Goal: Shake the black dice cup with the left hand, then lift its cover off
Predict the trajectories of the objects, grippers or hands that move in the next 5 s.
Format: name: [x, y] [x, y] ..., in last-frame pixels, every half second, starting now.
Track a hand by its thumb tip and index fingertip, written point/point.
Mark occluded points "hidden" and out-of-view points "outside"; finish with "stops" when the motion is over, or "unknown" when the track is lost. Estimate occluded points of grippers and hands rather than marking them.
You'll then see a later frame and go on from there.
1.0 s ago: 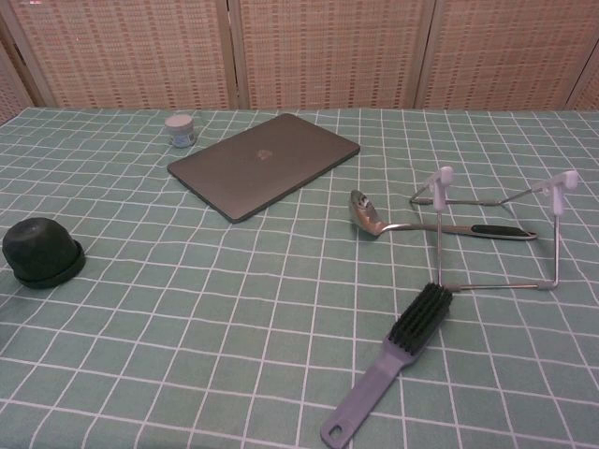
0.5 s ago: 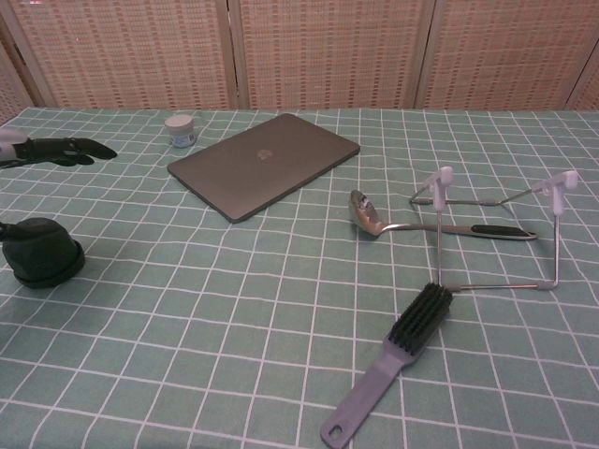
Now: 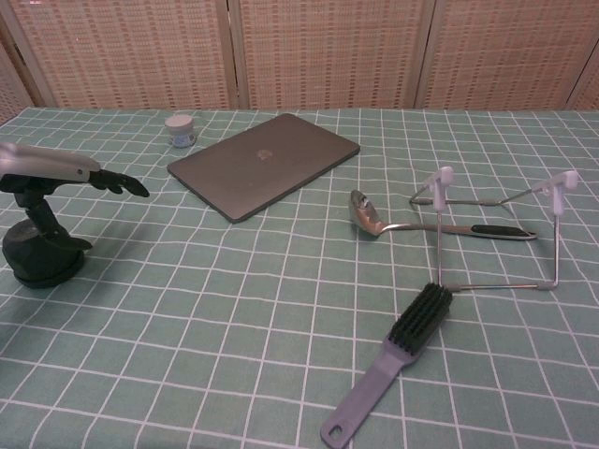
black dice cup cover: [40, 249] [40, 249] [40, 249] [39, 249] [32, 253] [29, 255] [59, 203] [62, 98] [63, 163] [60, 201] [76, 224]
black dice cup base: [50, 263] [50, 263] [50, 263] [50, 263] [42, 267] [38, 269] [76, 218] [95, 101] [85, 174] [72, 214] [83, 239]
left robot hand: [93, 246]/[149, 195] [54, 266]/[122, 218] [39, 272]/[107, 226] [31, 276]/[81, 241] [23, 278]/[75, 245] [17, 280]/[69, 246] [56, 224]/[97, 190] [31, 134]/[67, 98] [53, 191]/[94, 152] [51, 227]/[100, 194] [66, 248]/[115, 216]

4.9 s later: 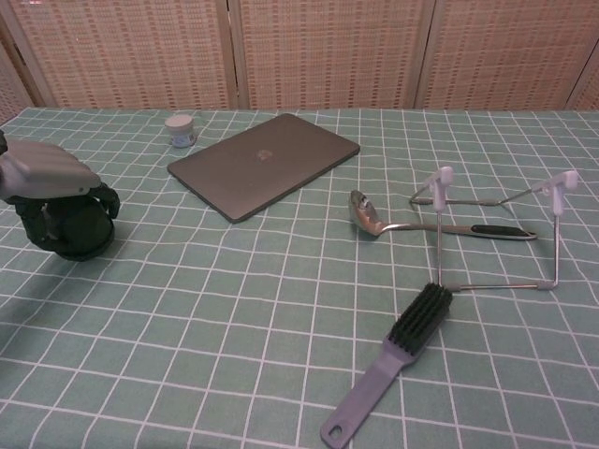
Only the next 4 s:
black dice cup cover: [78, 223] [70, 229] [76, 226] [74, 226] [75, 225] [80, 216] [53, 189] [38, 210] [38, 210]
left robot hand: [67, 247]/[113, 217] [60, 254]/[123, 212] [62, 248]/[119, 208] [56, 239]/[115, 195] [52, 234]/[101, 201] [54, 223]/[99, 191] [30, 197]/[71, 166] [9, 219]/[59, 175] [9, 200]/[54, 144]

